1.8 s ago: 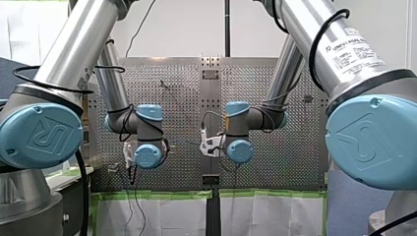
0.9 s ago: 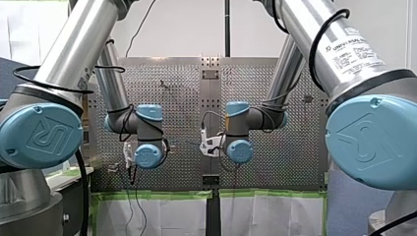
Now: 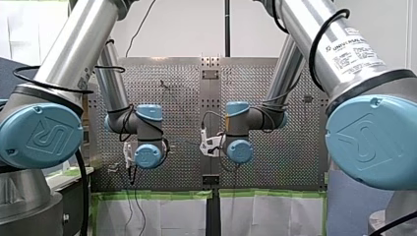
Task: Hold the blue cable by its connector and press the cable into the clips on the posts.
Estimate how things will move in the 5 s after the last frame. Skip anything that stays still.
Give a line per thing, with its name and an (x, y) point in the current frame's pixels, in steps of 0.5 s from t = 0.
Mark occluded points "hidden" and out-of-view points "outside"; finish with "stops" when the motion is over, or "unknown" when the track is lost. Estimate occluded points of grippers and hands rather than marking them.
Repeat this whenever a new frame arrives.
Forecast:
blue cable: (150, 175) (150, 175) (150, 175) (150, 175) (150, 175) (150, 176) (149, 179) (148, 182) (147, 185) (147, 180) (146, 171)
robot's left gripper: (164, 144) (164, 144) (164, 144) (164, 144) (164, 144) (164, 144) (164, 144) (160, 157) (158, 167) (154, 157) (156, 138)
robot's right gripper: (222, 140) (222, 140) (222, 140) (222, 140) (222, 140) (223, 143) (224, 151) (224, 151) (224, 151) (222, 137) (218, 112)

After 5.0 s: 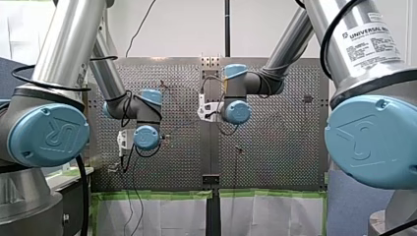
blue cable: (146, 171) (143, 163) (142, 159) (140, 156) (137, 154) (135, 152) (134, 151) (134, 149) stops
robot's left gripper: (156, 138) (153, 123) (153, 115) (149, 115) (149, 104) (146, 101) (145, 94) (143, 85) (142, 82) (146, 82) (148, 79)
robot's right gripper: (218, 112) (213, 115) (210, 112) (206, 108) (199, 103) (196, 99) (195, 104) (194, 103) (195, 97) (195, 91) (193, 91)

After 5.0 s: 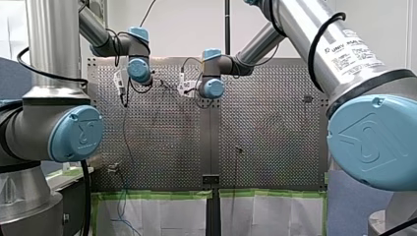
blue cable: (134, 147) (136, 147) (137, 147) (137, 149) (136, 148) (137, 148) (139, 148) (139, 147) (141, 147) stops
robot's left gripper: (148, 79) (151, 83) (152, 83) (151, 86) (150, 83) (150, 84) (151, 87) (150, 87) (149, 90) (149, 94) (151, 86)
robot's right gripper: (193, 91) (195, 89) (196, 88) (196, 86) (196, 84) (198, 89) (201, 89) stops

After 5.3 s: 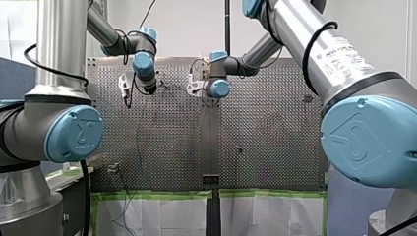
robot's left gripper: (152, 88) (155, 83) (158, 81) (160, 81) (162, 80) (170, 78) (174, 76) (175, 84) (172, 83) (174, 81) (174, 80)

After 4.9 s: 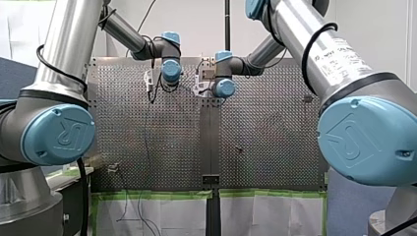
blue cable: (149, 145) (149, 145) (151, 145) (149, 143) (150, 141) (151, 139) (155, 137) (159, 136) (161, 136) (163, 137) (166, 137)
robot's left gripper: (173, 80) (173, 80) (178, 80) (185, 94) (193, 110) (203, 111) (209, 123) (213, 133) (217, 139) (219, 148) (224, 147)
robot's right gripper: (208, 92) (208, 92) (209, 95) (218, 110) (228, 121) (238, 125) (247, 134) (252, 140) (251, 141) (257, 152) (260, 152)

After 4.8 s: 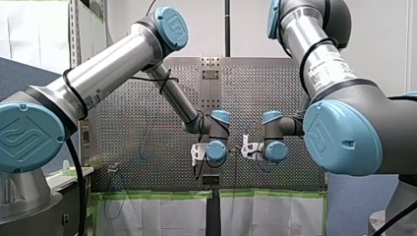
robot's left gripper: (222, 151) (225, 153) (227, 152) (231, 153) (233, 153) (235, 153) (234, 150) (231, 148) (230, 146) stops
robot's right gripper: (259, 152) (261, 153) (266, 158) (268, 154) (270, 151) (270, 149) (270, 148) (270, 146) (269, 145) (271, 145) (275, 143)

